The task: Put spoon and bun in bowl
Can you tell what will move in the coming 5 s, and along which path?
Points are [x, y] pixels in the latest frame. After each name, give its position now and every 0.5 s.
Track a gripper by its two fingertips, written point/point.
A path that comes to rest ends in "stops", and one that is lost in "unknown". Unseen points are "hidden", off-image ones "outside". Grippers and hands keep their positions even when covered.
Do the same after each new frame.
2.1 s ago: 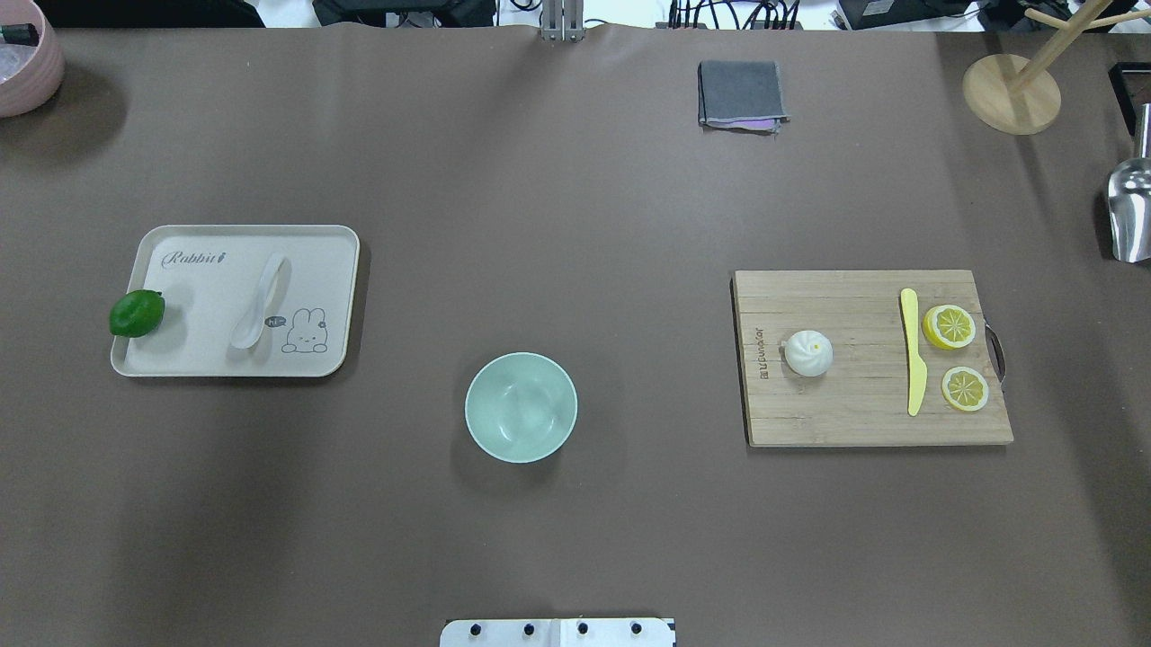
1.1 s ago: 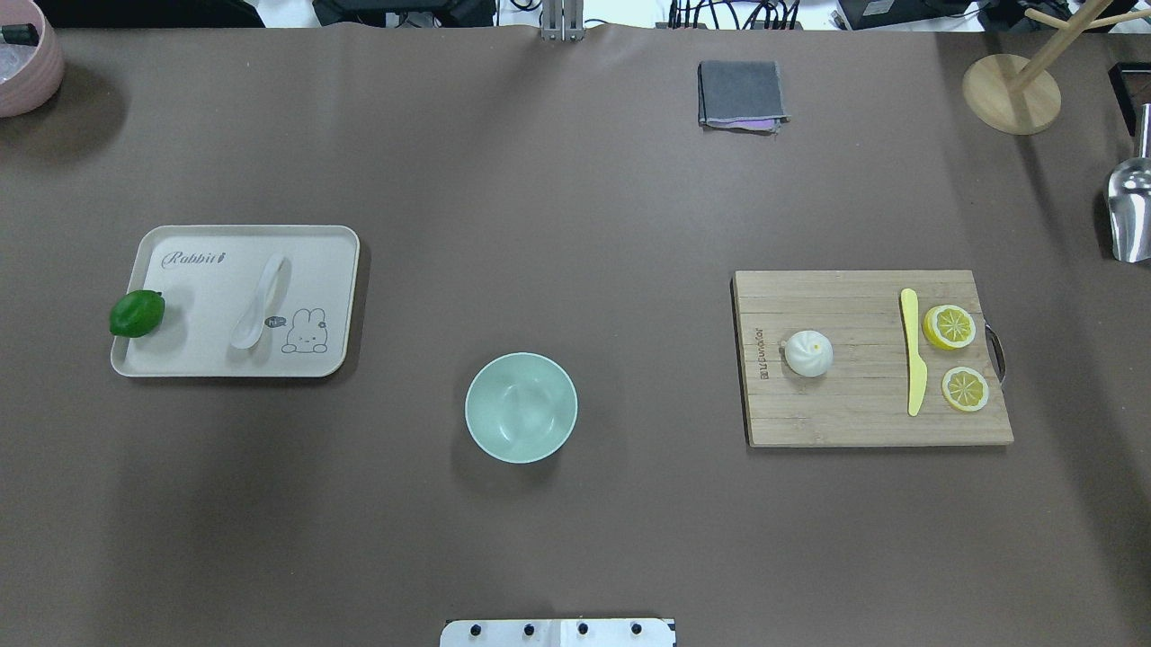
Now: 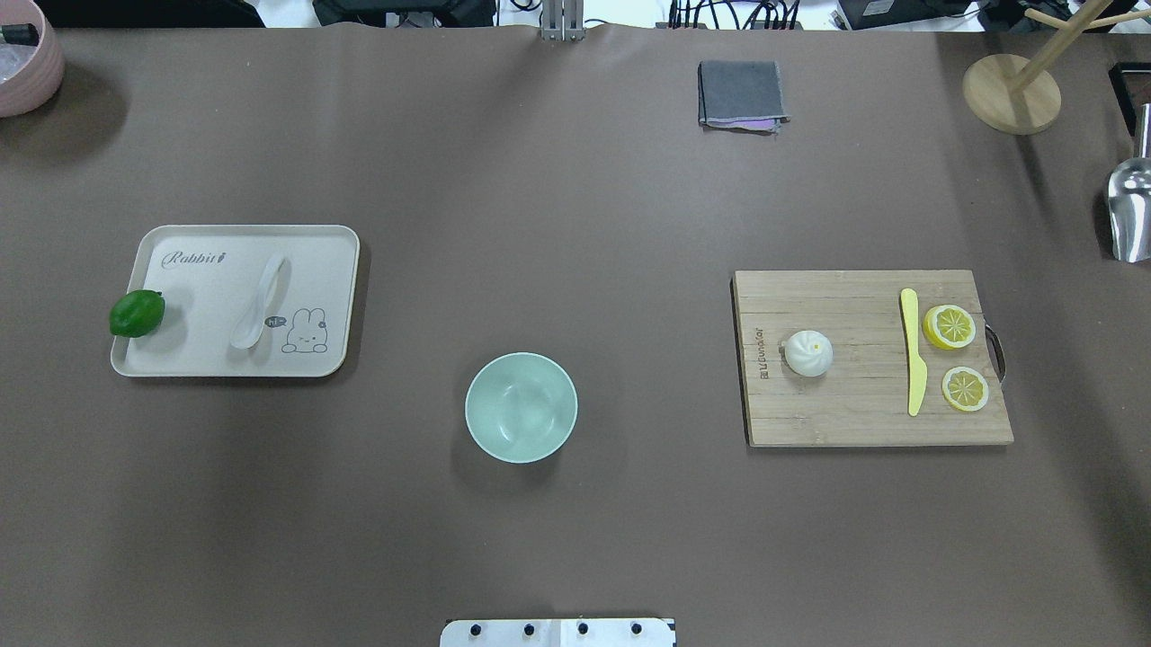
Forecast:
white ceramic spoon: [257, 304] [257, 304] [257, 304] [257, 304] [257, 304] [257, 304] [257, 304] [259, 304] [261, 304] [279, 298] [322, 294]
robot's left gripper: outside outside/[46, 207] [132, 226]/[196, 236] [199, 250]/[261, 261] [233, 273]/[283, 285] [253, 281]/[274, 286] [253, 284]/[274, 289] [258, 283]/[281, 288] [264, 285]/[284, 290] [278, 282]/[283, 283] [329, 261]/[334, 261]
robot's right gripper: outside outside [1057, 246]/[1136, 249] [969, 263]/[1046, 269] [946, 273]/[1023, 279] stops

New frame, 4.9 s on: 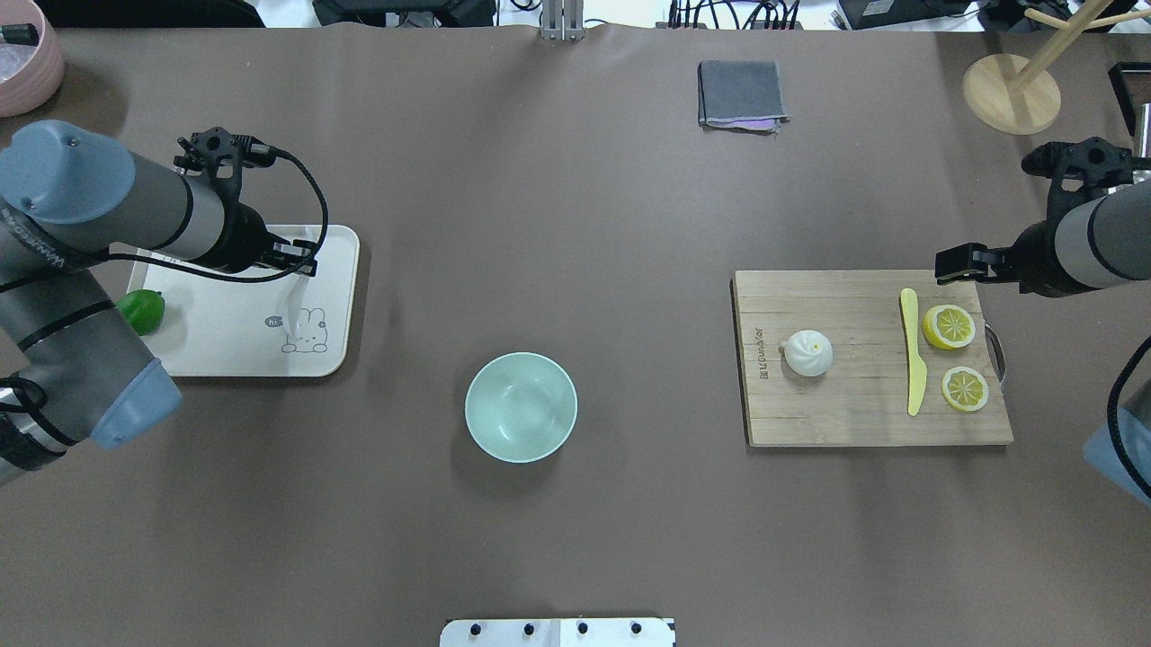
white ceramic spoon: [295, 293] [404, 308] [469, 375] [508, 413] [513, 411] [516, 387] stops
robot's left gripper: [311, 266]/[315, 267] [415, 283]/[420, 282] [486, 365]/[491, 364] [509, 389]/[514, 389] [505, 387]/[521, 386] [469, 363]/[527, 356] [371, 290]/[440, 292] [218, 233]/[285, 252] [190, 229]/[256, 250] stops
robot's right gripper: [944, 277]/[1021, 284] [939, 280]/[1016, 285] [931, 284]/[1007, 290] [928, 284]/[1004, 291] [927, 284]/[1003, 291] [909, 283]/[984, 292] [857, 297]/[931, 308] [795, 341]/[866, 350] [793, 361]/[850, 365] [800, 360]/[829, 362] [799, 358]/[806, 358]

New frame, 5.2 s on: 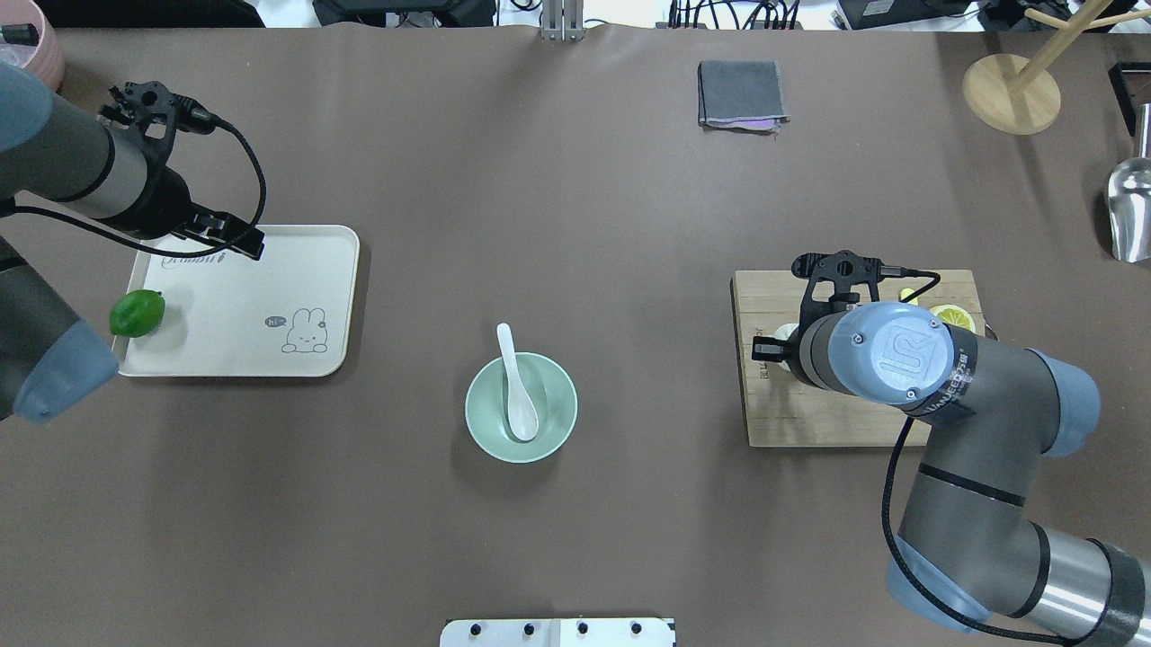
white steamed bun: [795, 347] hidden hidden hidden hidden [534, 422] stops
robot's left gripper: [191, 232]/[257, 251] [193, 233]/[259, 253] [194, 234]/[261, 254] [196, 236]/[262, 255] [196, 236]/[262, 255] [156, 250]/[224, 270] [53, 253]/[123, 277] outside outside outside outside
robot's right gripper: [789, 354]/[796, 354] [714, 338]/[722, 340] [596, 377]/[602, 379] [516, 403]/[523, 404] [488, 380]/[538, 394] [554, 273]/[628, 291] [745, 189]/[820, 189] [998, 203]/[1076, 189] outside outside outside

